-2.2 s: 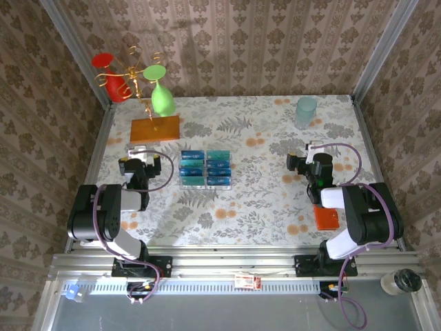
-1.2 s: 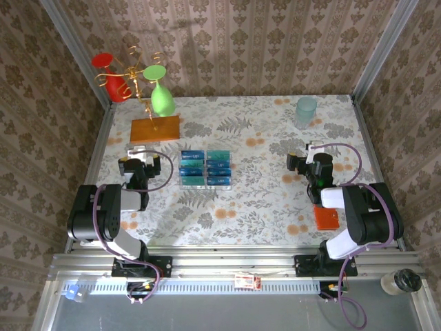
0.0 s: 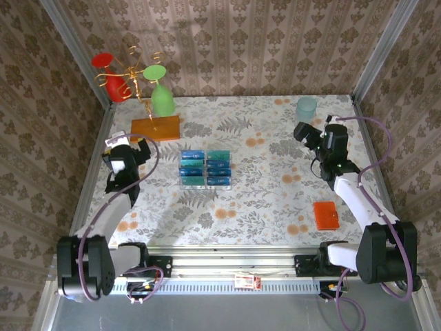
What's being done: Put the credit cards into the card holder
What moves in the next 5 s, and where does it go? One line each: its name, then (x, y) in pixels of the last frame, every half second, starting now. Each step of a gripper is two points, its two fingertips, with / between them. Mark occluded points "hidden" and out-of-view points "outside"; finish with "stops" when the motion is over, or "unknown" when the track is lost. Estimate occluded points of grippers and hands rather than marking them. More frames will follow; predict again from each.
clear rack of blue and green cards: (205, 170) (205, 170) (205, 170) (206, 170) (216, 164) (228, 158) (238, 152) stops
orange card holder wallet: (326, 215) (326, 215) (326, 215) (326, 215) (326, 215) (326, 215) (326, 215) (326, 215) (326, 215) (319, 217) (302, 221)
robot's left gripper: (114, 150)/(139, 141) (153, 170)/(171, 161) (171, 172)/(188, 165) (178, 171)/(194, 165) (189, 165)/(206, 160) (210, 153)/(228, 149) (212, 151)/(229, 148) (195, 153)/(212, 149) (196, 168)/(215, 165) (197, 169)/(216, 168) (199, 168)/(219, 167)
robot's right gripper: (301, 125)/(322, 136) (244, 175)/(264, 173) (234, 192)/(255, 185) (233, 191)/(253, 184) (244, 179)/(265, 177) (259, 172)/(281, 173) (262, 170)/(284, 171) (282, 171)/(305, 178) (329, 182)/(348, 201) (320, 192)/(337, 211) (287, 189)/(303, 206)

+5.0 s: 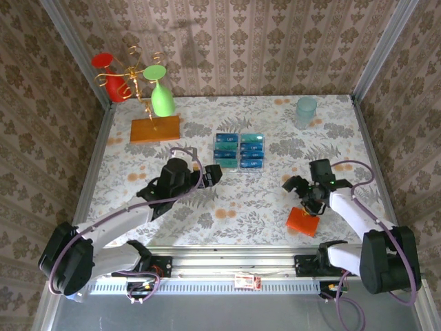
orange card holder wallet: (302, 221) (302, 222) (300, 221) (287, 218) (259, 209) (240, 200) (240, 200) (240, 200) (239, 200) (237, 190) (236, 170)
robot's left gripper: (199, 169)/(219, 167) (201, 170)/(221, 169) (204, 167)/(224, 167) (204, 169)/(225, 168) (203, 169)/(224, 168) (195, 167)/(216, 165) (193, 178)/(215, 176) (195, 181)/(217, 180) (198, 180)/(219, 178) (200, 177)/(220, 171) (208, 172)/(221, 160)
robot's right gripper: (287, 189)/(303, 206) (299, 185)/(318, 204) (305, 204)/(323, 224) (285, 204)/(302, 223) (242, 194)/(262, 208) (244, 192)/(263, 202) (258, 192)/(265, 195) (250, 191)/(256, 194) (250, 194)/(250, 194) (249, 182)/(249, 182) (250, 164)/(250, 164)

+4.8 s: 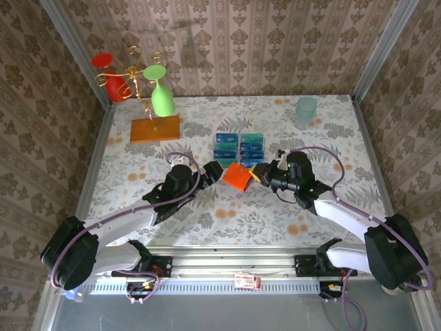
orange card holder wallet: (238, 177) (233, 163) (231, 161) (229, 162) (228, 168) (230, 174) (228, 172) (229, 167) (226, 162) (227, 156) (227, 150)
robot's left gripper: (204, 175)/(220, 166) (216, 167)/(225, 156) (220, 157)/(223, 151) (224, 155)/(224, 154) (225, 160)/(226, 160) (228, 166)/(228, 165) (226, 165)/(227, 165) (227, 159)/(228, 158) (223, 154)/(223, 153) (223, 148)/(224, 147) (222, 141)/(222, 141)
robot's right gripper: (250, 170)/(250, 170) (244, 157)/(244, 157) (243, 157)/(243, 157) (248, 164)/(249, 166) (246, 172)/(262, 174) (232, 171)/(246, 170) (235, 172)/(235, 172) (263, 186)/(263, 186) (245, 159)/(260, 163) (236, 151)/(245, 155) (242, 153)/(248, 157)

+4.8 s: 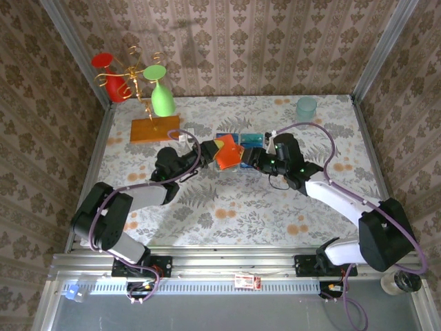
orange card holder wallet: (227, 152) (226, 148) (226, 147) (227, 148) (227, 149) (228, 147) (228, 147) (229, 158) (231, 168) (233, 175) (233, 186)
robot's left gripper: (223, 144)/(223, 143) (221, 140)/(221, 139) (221, 139)/(221, 138) (222, 141)/(222, 140) (223, 141)/(223, 140) (223, 140)/(223, 139) (224, 137)/(224, 137) (223, 144)/(223, 139) (211, 157)/(213, 149) (212, 165)/(229, 162) (202, 185)/(216, 186)
robot's right gripper: (242, 155)/(249, 159) (242, 150)/(247, 155) (241, 144)/(246, 151) (234, 143)/(243, 150) (242, 146)/(245, 149) (237, 142)/(238, 146) (235, 141)/(235, 141) (236, 148)/(236, 148) (239, 160)/(239, 160) (240, 165)/(240, 166) (243, 173)/(243, 173)

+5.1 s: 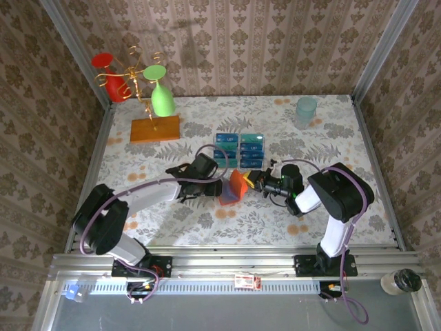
orange card holder wallet: (232, 188) (232, 191) (233, 195) (234, 197) (233, 199) (235, 200) (242, 199) (243, 200) (235, 201) stops
robot's left gripper: (204, 187)/(217, 188) (206, 191)/(219, 193) (206, 188)/(221, 190) (199, 185)/(216, 186) (203, 185)/(215, 186) (212, 182)/(213, 182) (214, 180)/(215, 180) (214, 180)/(215, 180) (203, 173)/(218, 172) (206, 190)/(223, 192) (199, 196)/(214, 198)
robot's right gripper: (244, 176)/(244, 176) (247, 181)/(247, 181) (251, 191)/(251, 191) (252, 191)/(252, 191) (250, 193)/(250, 193) (252, 192)/(254, 195) (257, 187)/(261, 190) (242, 194)/(245, 195) (229, 202)/(231, 202) stops

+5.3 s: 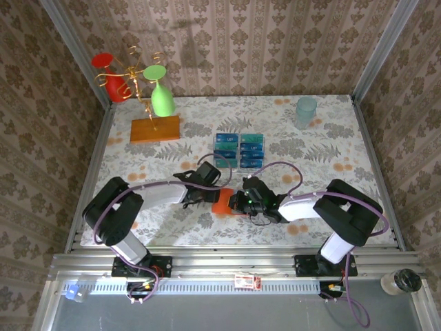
robot's left gripper: (199, 191)/(214, 193) (206, 181)/(221, 180) (220, 190)/(232, 185) (221, 192)/(232, 186) (221, 194)/(235, 192) (226, 198)/(235, 200) (227, 195)/(235, 197) (232, 193)/(241, 195) (225, 199)/(234, 200) stops
robot's right gripper: (229, 203)/(229, 203) (228, 203)/(228, 203) (228, 202)/(228, 202) (234, 202)/(234, 202) (246, 200)/(246, 200) (249, 199)/(249, 199) (248, 199)/(248, 199) (247, 199)/(247, 199) (247, 199)/(247, 199) (246, 197)/(246, 197) (242, 197)/(242, 197)

